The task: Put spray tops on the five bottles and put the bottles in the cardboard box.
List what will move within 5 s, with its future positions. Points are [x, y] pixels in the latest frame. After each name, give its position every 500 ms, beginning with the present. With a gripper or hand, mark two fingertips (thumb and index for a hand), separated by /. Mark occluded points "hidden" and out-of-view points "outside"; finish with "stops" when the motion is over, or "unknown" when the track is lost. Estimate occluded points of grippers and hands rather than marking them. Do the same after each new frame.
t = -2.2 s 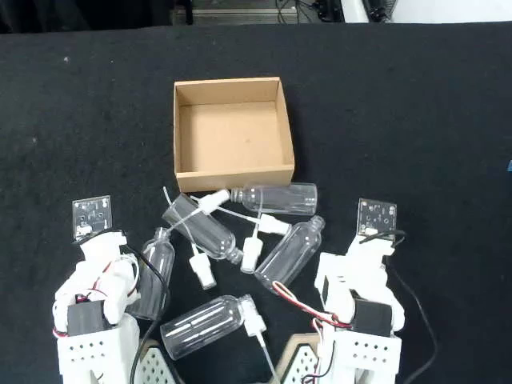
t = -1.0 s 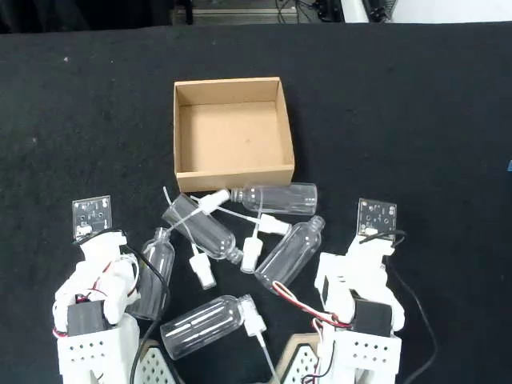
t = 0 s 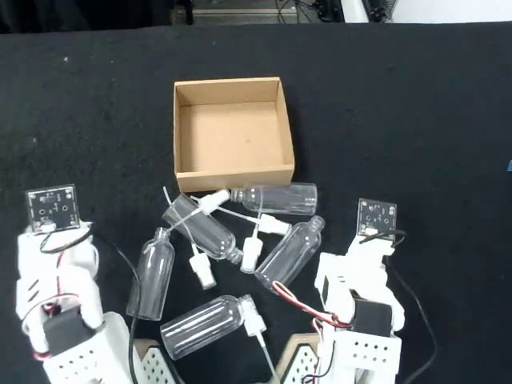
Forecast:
clear plastic bottle: [152, 276] [152, 276] [152, 276] [150, 276] [146, 279] [128, 251] [82, 243] [34, 248] [11, 271] [15, 272] [11, 269]
white spray top: [205, 207] [205, 207] [205, 207] [205, 207] [205, 208] [189, 195] [172, 196] [158, 202] stops
left gripper: [80, 238]/[88, 236] [115, 226]/[125, 223] [132, 256]/[164, 259] [132, 270]/[178, 274] [133, 271]/[171, 283] [115, 238]/[148, 248] [68, 239]/[100, 249] [21, 251]/[53, 263] [0, 266]/[34, 276] [1, 261]/[40, 264] [0, 262]/[43, 263]

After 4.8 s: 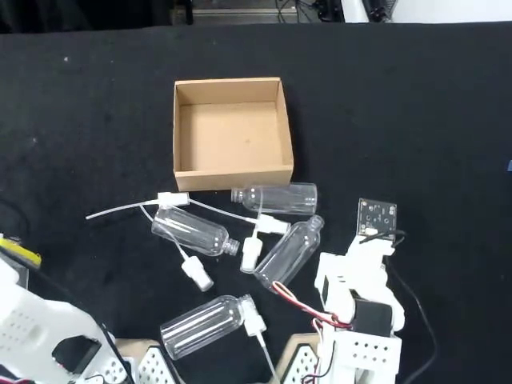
clear plastic bottle: [11, 270] [11, 268] [4, 262] [32, 247] [47, 239] [56, 232] [61, 236] stops
left gripper: [0, 260]/[41, 259] [0, 264]/[47, 269] [0, 264]/[23, 261] [12, 235]/[41, 220] [20, 221]/[47, 200] [26, 213]/[49, 186] [30, 222]/[51, 197] stops
right gripper: [346, 262]/[354, 264] [346, 262]/[354, 264] [346, 262]/[354, 264] [356, 220]/[364, 219] [316, 213]/[327, 207] [264, 218]/[278, 206] [265, 233]/[284, 214] [265, 237]/[283, 214] [270, 238]/[284, 214] [265, 239]/[280, 219] [262, 243]/[275, 227]

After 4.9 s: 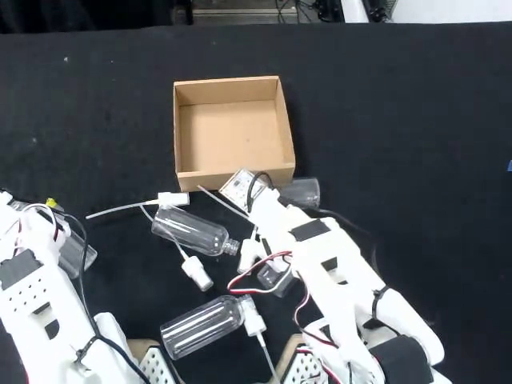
white spray top: [258, 224] [254, 229] hidden hidden hidden hidden [415, 237] [411, 234] [430, 245] [416, 242] hidden
right gripper: [262, 242]/[275, 226] [259, 246]/[273, 231] [305, 242]/[321, 234] [351, 237]/[368, 238] [398, 233]/[416, 241] [410, 247]/[408, 242] [418, 256]/[403, 243] [410, 250]/[397, 235] [418, 252]/[436, 247] [410, 256]/[421, 240] [411, 245]/[425, 233]

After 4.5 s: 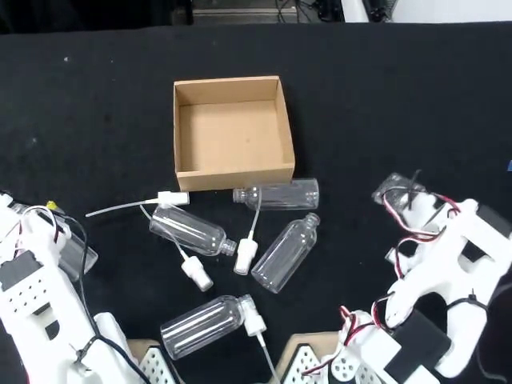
clear plastic bottle: [62, 238] [66, 236] [70, 233] [80, 216] [124, 183] [139, 171] [145, 158] [171, 159] [182, 168] [191, 172] [188, 171]
white spray top: [416, 242] hidden hidden hidden [316, 114] [269, 66] [258, 52] [242, 62] [212, 70] [190, 74] [195, 71]
left gripper: [30, 226]/[51, 202] [35, 222]/[57, 198] [40, 217]/[63, 194] [51, 196]/[77, 175] [98, 160]/[131, 145] [112, 152]/[149, 140] [113, 138]/[155, 127] [140, 136]/[185, 129] [155, 142]/[198, 139] [167, 143]/[205, 154] [171, 139]/[208, 153]
right gripper: [410, 256]/[421, 240] [411, 245]/[425, 233] [412, 234]/[428, 225] [413, 204]/[433, 200] [323, 128]/[353, 124] [251, 58]/[285, 55] [240, 41]/[274, 37] [223, 52]/[262, 46] [190, 65]/[232, 56] [168, 70]/[204, 58] [174, 66]/[210, 55]

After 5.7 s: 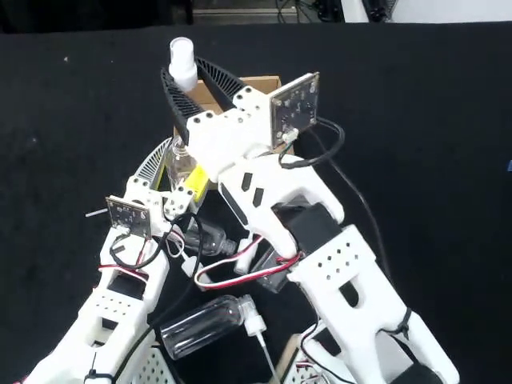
clear plastic bottle: [186, 170] [186, 171] [186, 171] [186, 171] [186, 171] [186, 171] [186, 171] [186, 171] [182, 166] [175, 137] [176, 105]
clear plastic bottle: [278, 194] [278, 194] [278, 194] [278, 196] [278, 197] [278, 198] [279, 203] stops
white spray top: [183, 72] [184, 106] [182, 144] [182, 144] [182, 144] [182, 144] [182, 144] [182, 144] [178, 140] [171, 110] [173, 74]
left gripper: [172, 138]/[210, 151] [170, 139]/[210, 146] [170, 138]/[210, 144] [170, 138]/[210, 144] [170, 138]/[210, 144] [170, 138]/[210, 144] [170, 138]/[210, 144] [170, 138]/[210, 144] [165, 134]/[207, 140] [158, 107]/[201, 112] [161, 77]/[200, 79]
right gripper: [163, 69]/[196, 58] [166, 106]/[196, 91] [236, 99]/[269, 83] [250, 114]/[277, 103] [265, 129]/[286, 122] [279, 144]/[294, 142] [281, 149]/[295, 146] [284, 153]/[295, 150] [286, 141]/[301, 138] [300, 139]/[317, 137] [320, 147]/[337, 147]

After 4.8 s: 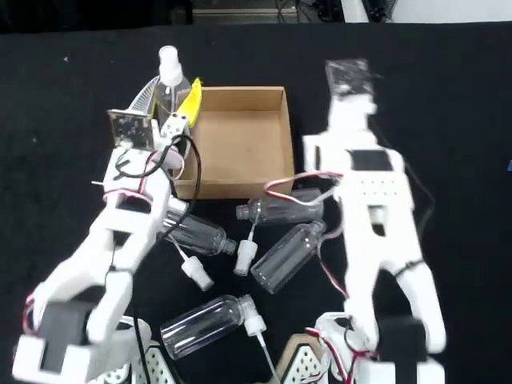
clear plastic bottle: [174, 105] [179, 105] [185, 104] [190, 104] stops
white spray top: [170, 73] [176, 75] [182, 77] [187, 80] stops
left gripper: [158, 76]/[198, 78] [164, 77]/[203, 80] [170, 79]/[208, 81] [175, 79]/[213, 82] [174, 75]/[224, 83] [169, 81]/[224, 89] [164, 113]/[212, 116] [164, 141]/[200, 144] [163, 142]/[183, 144] [162, 144]/[180, 146] [166, 147]/[185, 149]
right gripper: [319, 142]/[336, 142] [322, 155]/[338, 155] [324, 168]/[341, 168] [326, 178]/[342, 179] [326, 178]/[342, 179] [326, 178]/[342, 179] [326, 178]/[342, 180] [327, 174]/[343, 175] [315, 156]/[332, 156] [289, 145]/[308, 143] [281, 151]/[300, 148]
human hand: outside outside outside [184, 370]/[183, 352] [169, 376]/[169, 359] [161, 380]/[160, 363] outside outside outside outside outside

